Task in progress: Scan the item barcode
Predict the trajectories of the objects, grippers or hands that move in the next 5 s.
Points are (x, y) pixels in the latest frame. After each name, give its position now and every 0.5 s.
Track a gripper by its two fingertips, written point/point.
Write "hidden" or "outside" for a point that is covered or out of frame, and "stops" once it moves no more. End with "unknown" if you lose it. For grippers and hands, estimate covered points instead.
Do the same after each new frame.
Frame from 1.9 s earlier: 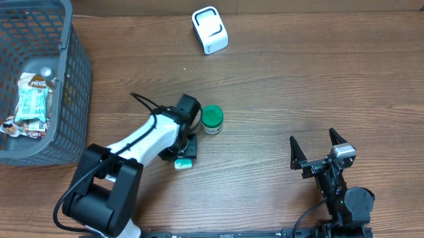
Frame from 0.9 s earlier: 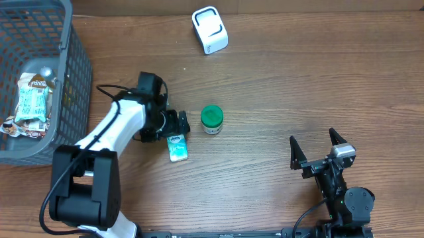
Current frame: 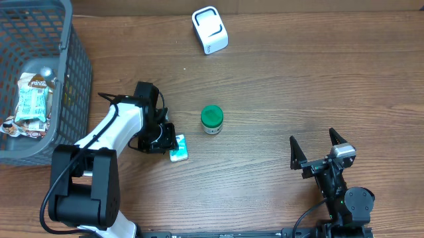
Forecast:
robot's left gripper: (166, 151)/(176, 149) (170, 153)/(177, 151) (173, 151)/(174, 151) (159, 150)/(159, 150) (168, 146)/(168, 146) (167, 149)/(167, 149) (166, 149)/(175, 153) (173, 146)/(183, 149) (175, 140)/(187, 143) (168, 142)/(187, 142) (170, 146)/(188, 146)

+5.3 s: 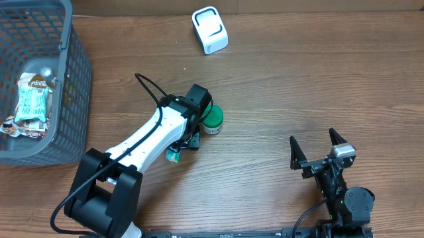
small teal tissue pack: (175, 150) (175, 150) (176, 150) (177, 150) (182, 147) (187, 144) (193, 140) stops
robot's left gripper: (170, 144)/(188, 144) (168, 142)/(186, 143) (171, 147)/(184, 147) (172, 146)/(184, 147) (176, 149)/(187, 149) (187, 141)/(193, 141) (186, 140)/(198, 138) (181, 139)/(201, 137) (180, 116)/(203, 117) (152, 65)/(180, 66) (61, 13)/(99, 5)

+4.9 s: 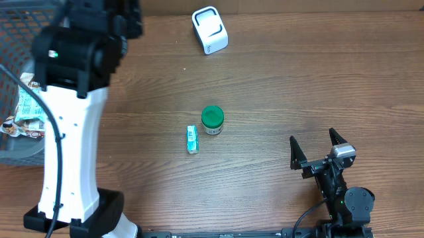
yellow bottle with silver cap: hidden (58, 86) (58, 86) (58, 86) (58, 86) (58, 86) (56, 83) (35, 56) (40, 40) (88, 51) (126, 69)
robot's left gripper: (84, 13)/(120, 8) outside/(31, 15) (8, 58)/(35, 45) (35, 72)/(58, 62) (51, 80)/(64, 74) (49, 83)/(66, 74) (52, 81)/(61, 75) (17, 51)/(27, 42) (4, 35)/(16, 25) (77, 44)/(92, 37) (113, 55)/(128, 49)

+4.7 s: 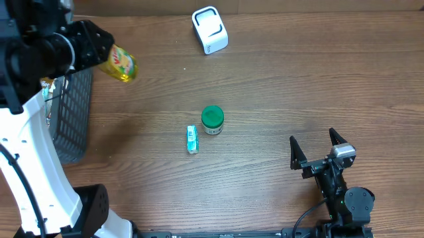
yellow bottle with silver cap: (113, 59) (135, 75) (157, 90) (170, 95) (178, 97) stops
robot's left gripper: (95, 49)/(110, 43) (125, 66)/(138, 62) (150, 79)/(161, 76) (169, 85)/(178, 83) (171, 90)/(181, 87) (166, 92)/(188, 85) (162, 80)/(190, 74) (166, 79)/(166, 78) (136, 97)/(136, 97) (132, 104)/(132, 104) (113, 57)/(113, 57)

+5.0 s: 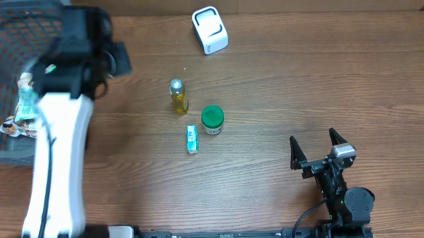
flat light teal packet: (32, 104) (32, 104) (32, 104) (32, 104) (32, 104) (34, 104) (36, 103) (38, 101) (17, 78) (45, 76) (74, 74)
robot's left gripper: (113, 57)/(113, 57) outside/(18, 16) outside/(5, 55) outside/(18, 88) (6, 122)/(30, 102) (23, 122)/(39, 107) (25, 120)/(38, 109) (34, 113)/(35, 112) (13, 90)/(13, 89) (13, 66)/(13, 66) (66, 88)/(66, 88)

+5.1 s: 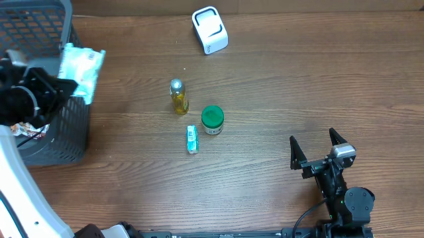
flat light teal packet: (80, 73) (112, 88) (143, 103) (153, 118) (164, 134) (167, 139) stops
robot's left gripper: (77, 88)/(77, 88) (110, 93)/(110, 93) (138, 112)/(138, 112) (155, 132)/(155, 132) (163, 146)/(163, 146) (155, 154)/(169, 141) (153, 153)/(172, 143) (154, 159)/(168, 153) (159, 154)/(164, 152) (161, 158)/(164, 157) (160, 150)/(160, 150)

